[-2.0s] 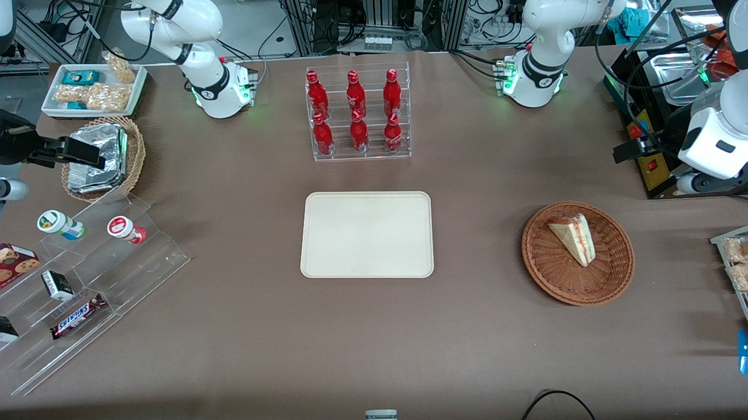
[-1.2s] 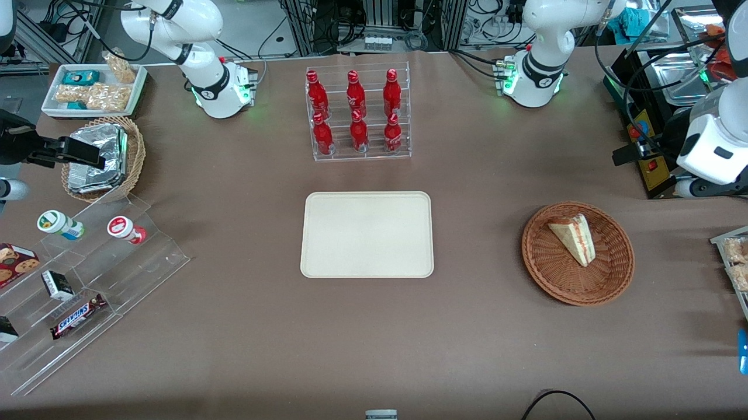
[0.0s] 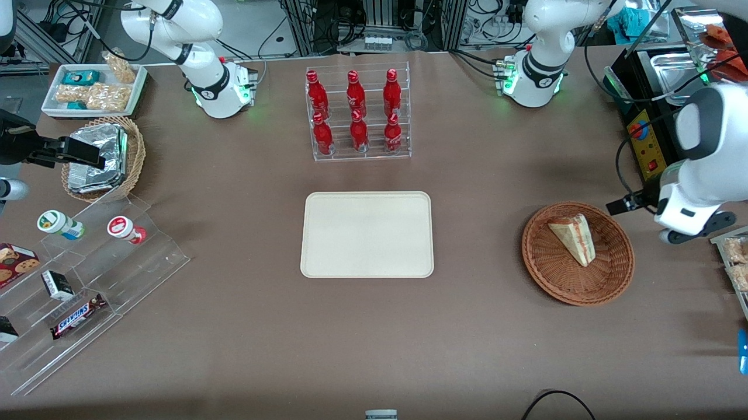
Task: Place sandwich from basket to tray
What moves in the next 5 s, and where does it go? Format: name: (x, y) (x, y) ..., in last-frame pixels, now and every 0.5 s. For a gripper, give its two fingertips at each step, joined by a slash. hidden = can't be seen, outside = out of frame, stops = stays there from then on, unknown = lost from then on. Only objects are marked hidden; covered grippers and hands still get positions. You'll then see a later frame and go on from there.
triangular sandwich: (575, 238) (575, 238) (575, 238) (575, 238) (575, 239) (575, 241) (575, 242) (556, 239) (508, 237) (446, 234) (388, 229)
gripper: (610, 208)/(646, 194) (598, 225)/(628, 210) (579, 231)/(604, 213) (571, 231)/(596, 213) (565, 237)/(590, 220) (561, 239)/(583, 223) (568, 234)/(574, 230) (563, 233)/(569, 230) (507, 221)/(513, 220) (429, 218)/(435, 217) (384, 212)/(391, 211)

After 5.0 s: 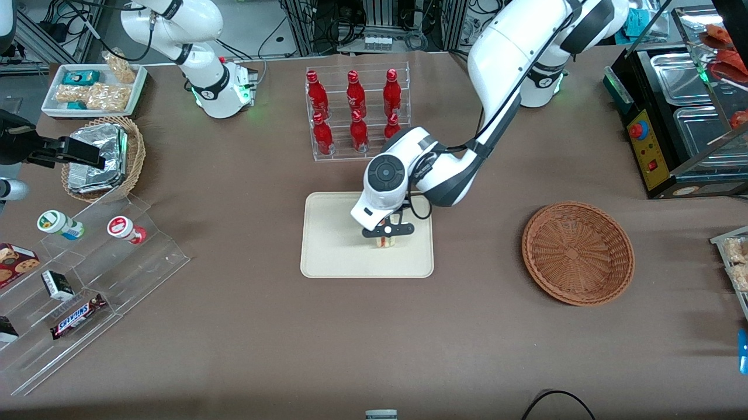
gripper: (383, 212)/(389, 211) (371, 216)/(380, 215) (360, 218)/(380, 216) (356, 221)/(386, 217) (373, 228)/(404, 222) (452, 208)/(490, 200) (555, 167)/(596, 161) (589, 144)/(635, 135) (598, 146)/(644, 135) (596, 158)/(641, 147) (599, 170)/(642, 159)

